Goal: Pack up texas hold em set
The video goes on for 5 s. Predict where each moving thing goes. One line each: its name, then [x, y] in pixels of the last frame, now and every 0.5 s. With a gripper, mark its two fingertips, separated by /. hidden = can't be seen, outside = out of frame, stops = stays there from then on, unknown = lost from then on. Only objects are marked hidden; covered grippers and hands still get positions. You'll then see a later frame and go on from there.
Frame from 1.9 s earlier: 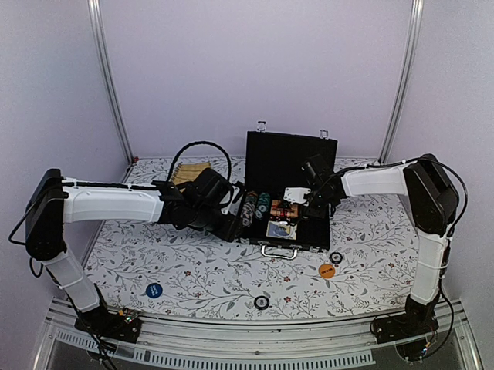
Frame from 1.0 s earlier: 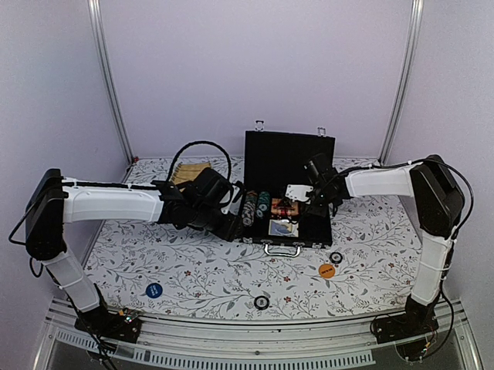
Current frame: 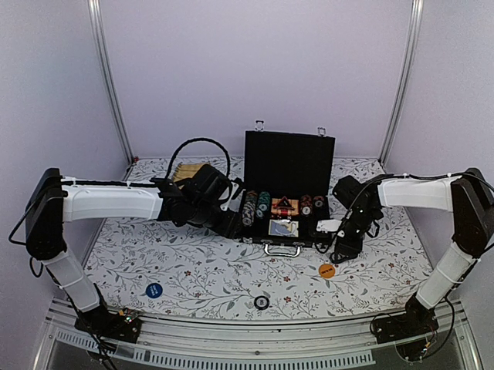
black poker chip: [336, 257] [336, 257] [336, 257] [336, 257] hidden hidden hidden hidden hidden [319, 203] [319, 203]
robot's left gripper: [224, 218]/[241, 227] [224, 218]/[241, 227] [224, 218]/[241, 227] [224, 218]/[242, 227] [226, 217]/[243, 226] [226, 217]/[243, 226] [226, 217]/[243, 226] [226, 218]/[243, 226] [226, 217]/[243, 226] [232, 236]/[245, 247] [251, 288]/[258, 306]
robot's right gripper: [337, 261]/[339, 248] [338, 264]/[340, 251] [336, 265]/[339, 252] [338, 265]/[339, 255] [329, 228]/[331, 218] [318, 208]/[321, 199] [319, 208]/[322, 198] [319, 209]/[323, 195] [321, 209]/[326, 194] [316, 198]/[322, 183] [313, 228]/[317, 214]

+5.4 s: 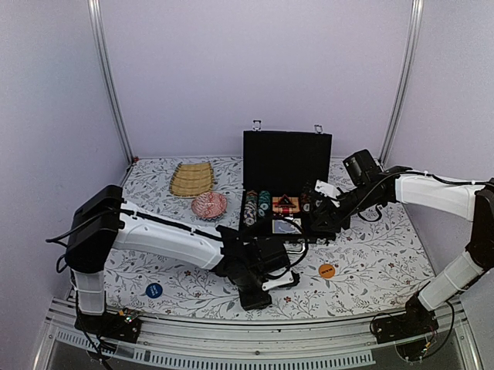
black poker chip: [262, 302] [266, 295] [266, 294] [266, 294] [292, 288] [296, 286] [296, 286] [296, 286] [297, 286] [298, 285] [309, 235]
robot's left gripper: [259, 291]/[263, 308] [283, 275]/[286, 290] [263, 271]/[267, 288] [252, 299]/[252, 299] [280, 288]/[280, 288] [266, 260]/[271, 272] [225, 215]/[241, 225] [222, 215]/[239, 223] stops
robot's right gripper: [313, 228]/[316, 215] [315, 224]/[318, 212] [318, 221]/[322, 209] [318, 222]/[322, 210] [320, 221]/[324, 209] [322, 223]/[326, 208] [306, 266]/[302, 247] [302, 292]/[295, 273] [300, 294]/[293, 277] [298, 292]/[294, 281] [304, 244]/[303, 233]

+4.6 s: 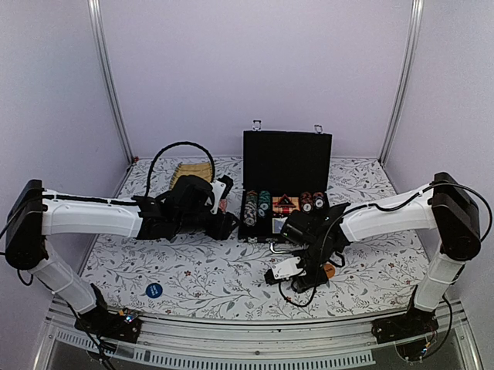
black poker chip: [298, 285] [313, 215] hidden hidden hidden hidden hidden hidden hidden hidden [319, 204]
robot's right gripper: [299, 290]/[296, 279] [313, 219]/[314, 209] [320, 206]/[323, 196] [321, 209]/[324, 199] [322, 212]/[325, 198] [322, 213]/[326, 197] [324, 207]/[328, 191] [323, 204]/[329, 189] [323, 211]/[330, 193] [322, 207]/[330, 189] [322, 204]/[329, 186]

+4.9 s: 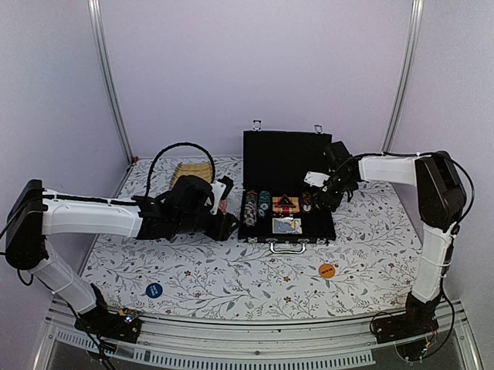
orange big blind button: [326, 271] [326, 271] [326, 271] [326, 271] [326, 271] [326, 270] [324, 267] [315, 249] [302, 225] [288, 201] [286, 198]
robot's right gripper: [322, 206]/[329, 188] [325, 247]/[326, 230] [331, 275]/[328, 256] [328, 282]/[325, 263] [328, 280]/[325, 261] [328, 281]/[325, 262] [326, 276]/[324, 264] [315, 250]/[314, 237] [298, 212]/[299, 200] [289, 203]/[291, 192] [286, 203]/[289, 189]

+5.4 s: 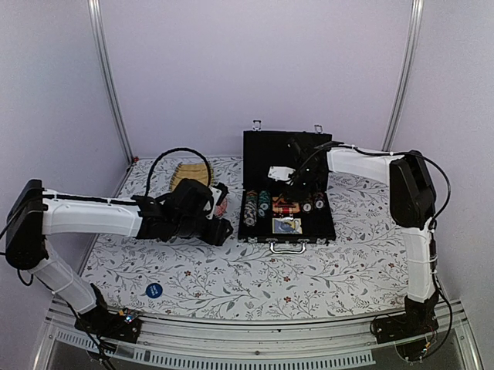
blue small blind button: [154, 291] [154, 291] [154, 291] [154, 291] [161, 289] [193, 289] stops
robot's left gripper: [213, 223]/[232, 230] [174, 246]/[197, 251] [147, 276]/[172, 279] [147, 288]/[170, 290] [151, 291]/[171, 292] [208, 274]/[226, 278] [192, 277]/[212, 283] [183, 286]/[203, 293] [187, 287]/[206, 294] stops
robot's right gripper: [287, 200]/[290, 186] [307, 213]/[313, 197] [307, 224]/[312, 209] [307, 225]/[312, 209] [307, 225]/[312, 209] [308, 225]/[314, 209] stops

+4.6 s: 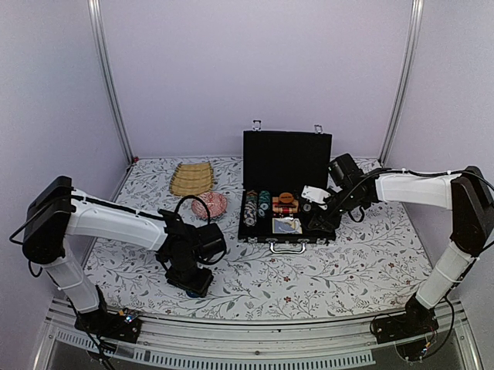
blue small blind button: [194, 290] [198, 289] hidden hidden hidden hidden [291, 226] stops
robot's left gripper: [186, 289]/[205, 296] [189, 289]/[203, 295] [230, 253]/[244, 259] [276, 221]/[289, 227] [283, 218]/[295, 222] [282, 221]/[296, 226] [279, 217]/[293, 222] [266, 214]/[267, 214] [262, 220]/[262, 220] [263, 218]/[263, 218] [266, 215]/[266, 215]
robot's right gripper: [310, 227]/[316, 211] [310, 227]/[316, 212] [317, 221]/[323, 207] [328, 206]/[336, 193] [327, 209]/[334, 196] [327, 210]/[334, 198] [326, 211]/[334, 199] stops

